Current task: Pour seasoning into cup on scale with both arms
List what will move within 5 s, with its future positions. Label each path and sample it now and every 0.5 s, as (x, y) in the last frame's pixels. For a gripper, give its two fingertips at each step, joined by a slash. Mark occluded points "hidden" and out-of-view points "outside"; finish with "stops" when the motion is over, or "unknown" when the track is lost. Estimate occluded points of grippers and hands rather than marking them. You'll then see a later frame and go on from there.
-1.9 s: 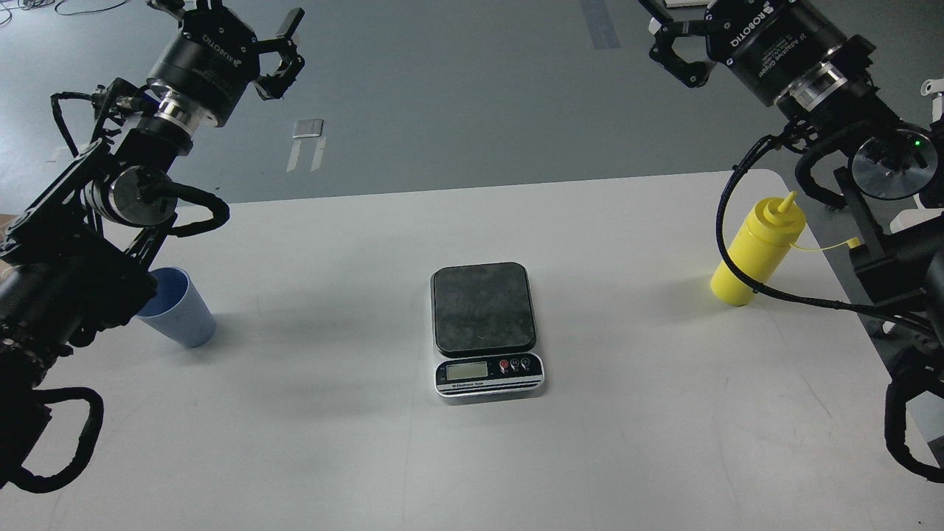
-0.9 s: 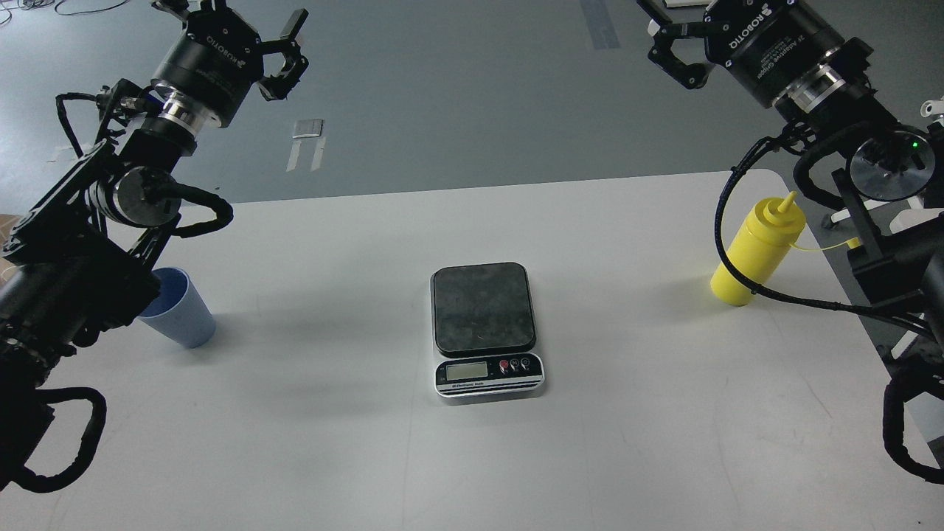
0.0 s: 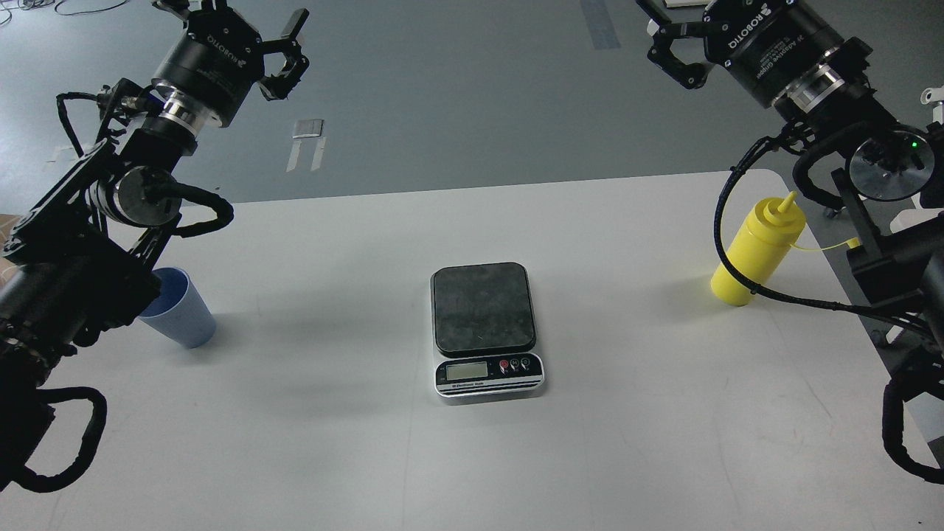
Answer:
robot's left gripper: outside/(299, 8) outside/(298, 6) outside/(304, 6) outside/(306, 8) outside/(308, 9) outside/(308, 9) outside/(307, 9) outside/(312, 38) (295, 80)/(258, 100) (192, 179)/(135, 171) (155, 235)/(97, 228)

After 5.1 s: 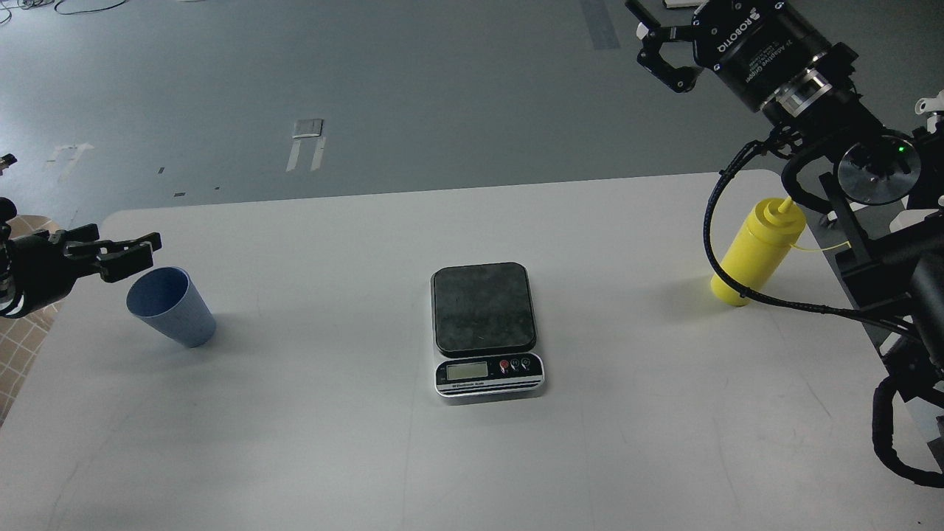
blue ribbed cup: (173, 307) (173, 307) (173, 307) (191, 273) (225, 209) (281, 155) (384, 183) (457, 227) (476, 258) (475, 265) (474, 269)
robot's left gripper: (157, 240)/(99, 232) (164, 269)/(114, 264) (157, 277)/(122, 275) (148, 281)/(148, 281) (157, 245)/(157, 245) (245, 134)/(245, 134) (368, 158)/(368, 158) (435, 194)/(435, 194) (472, 231)/(472, 231) (467, 236)/(467, 236) (466, 240)/(466, 240)

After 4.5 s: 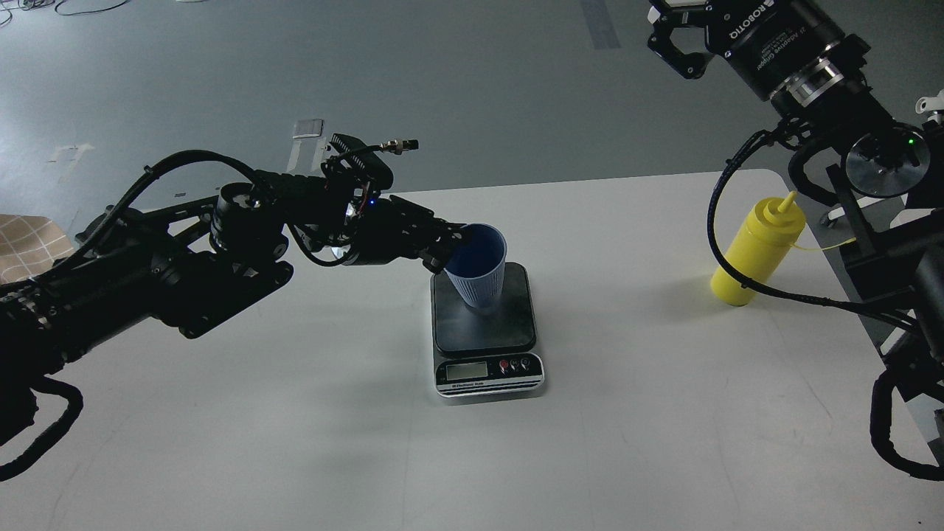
robot's left gripper: (467, 236)/(467, 236) (466, 240)/(466, 240) (472, 253)/(454, 236) (476, 246)/(441, 219) (478, 170)/(435, 160) outside outside/(264, 34) outside/(266, 34) outside/(266, 35) outside/(271, 41) outside/(272, 43)
robot's right gripper: outside outside outside outside outside outside outside outside outside outside/(937, 171) outside/(895, 284)

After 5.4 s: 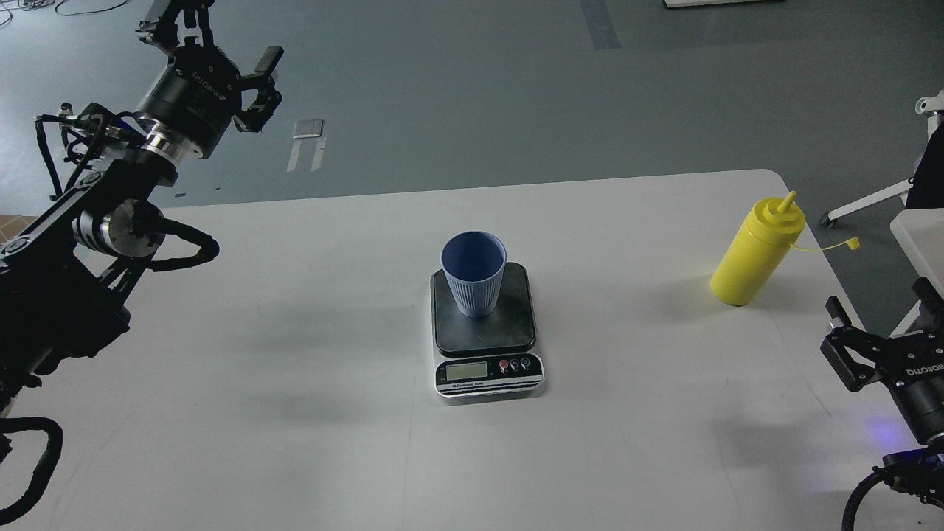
yellow squeeze bottle: (758, 251) (758, 251) (758, 251) (760, 249) (759, 247) (754, 243) (739, 169) (694, 95) (600, 98) (508, 101) (489, 131)
robot's right gripper: (921, 284)/(839, 299) (838, 264)/(768, 275) (827, 259)/(760, 267) (812, 239)/(749, 246) (779, 224)/(746, 228) (777, 223)/(743, 228) (736, 148)/(706, 178) (656, 72)/(658, 108) (533, 101)/(557, 121) (475, 135)/(508, 139) (461, 169)/(494, 165)

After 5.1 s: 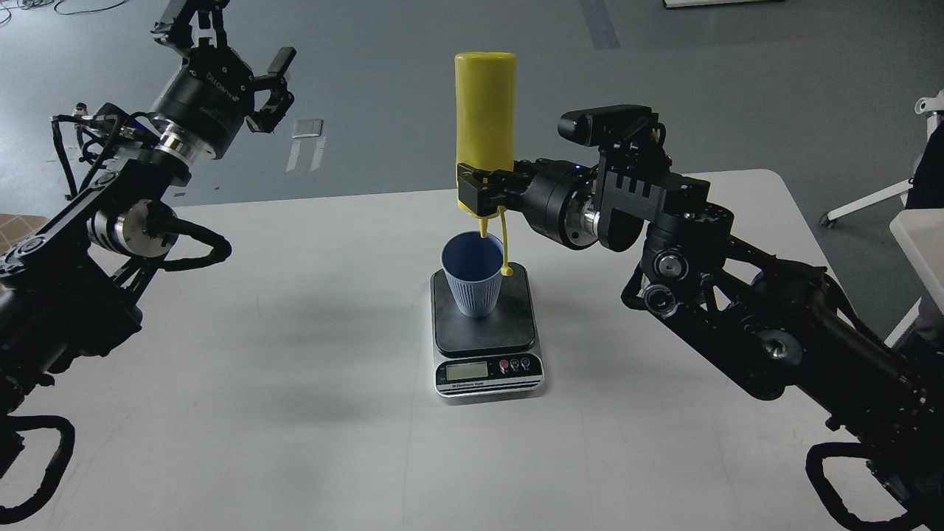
yellow squeeze bottle: (485, 136) (487, 146) (501, 124) (571, 72) (666, 57) (737, 135) (751, 220) (743, 245) (735, 255) stops
robot's right gripper: (462, 170)/(492, 166) (479, 178)/(479, 178) (479, 157)/(479, 157) (550, 82)/(550, 82) (652, 35)/(652, 35) (765, 118)/(765, 118) (755, 206)/(755, 206) (751, 221)/(751, 221) (744, 229)/(734, 231) (780, 235)/(718, 245) (799, 258)/(733, 271)

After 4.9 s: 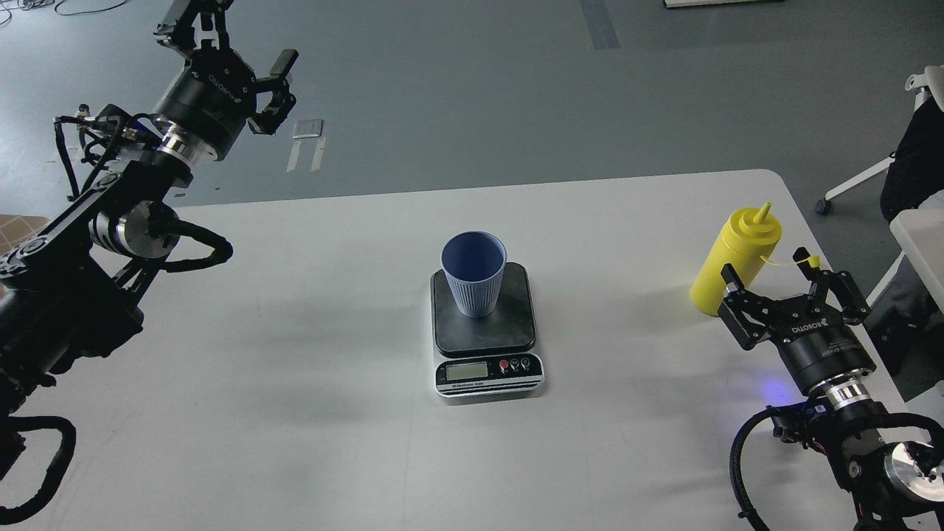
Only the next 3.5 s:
robot's left gripper: outside/(288, 48) outside/(288, 49) outside/(288, 48) outside/(288, 48) outside/(288, 46) outside/(293, 25) outside/(297, 8) outside
robot's right gripper: (798, 254)/(732, 266) (803, 293)/(733, 312) (819, 311)/(745, 331) (896, 287)/(807, 316) outside/(860, 172) outside outside outside/(561, 16)

